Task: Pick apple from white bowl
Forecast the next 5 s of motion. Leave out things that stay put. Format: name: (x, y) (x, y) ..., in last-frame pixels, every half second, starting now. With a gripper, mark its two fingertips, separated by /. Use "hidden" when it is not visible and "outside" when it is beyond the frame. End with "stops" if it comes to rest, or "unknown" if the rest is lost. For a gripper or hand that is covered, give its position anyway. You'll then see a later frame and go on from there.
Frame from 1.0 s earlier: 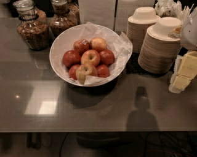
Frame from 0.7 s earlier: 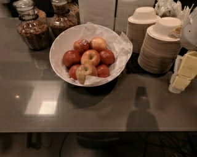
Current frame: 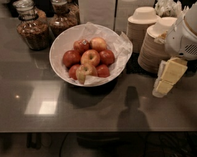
robot gripper with yellow fingers: (158, 95)/(155, 40) (132, 96)/(132, 42) (120, 95)/(120, 41) (111, 92)/(114, 39) (94, 88)/(104, 37) (83, 80)/(106, 38) (75, 82)/(100, 43) (68, 86)/(93, 49) (64, 90)/(88, 54) (67, 89)/(92, 57) (72, 86)/(91, 60)

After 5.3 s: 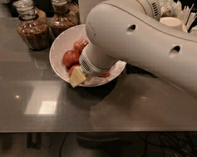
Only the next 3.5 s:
yellow-red apple: (87, 74) (87, 73) (87, 73) (87, 72) (89, 69) (99, 53) (101, 45) (100, 42)
robot gripper with yellow fingers: (75, 84)/(91, 62) (78, 82)/(91, 64) (81, 80)/(92, 67) (81, 79)/(92, 66) (80, 76)/(94, 63) (91, 60)/(105, 47) (94, 53)/(108, 39) (94, 52)/(107, 36)

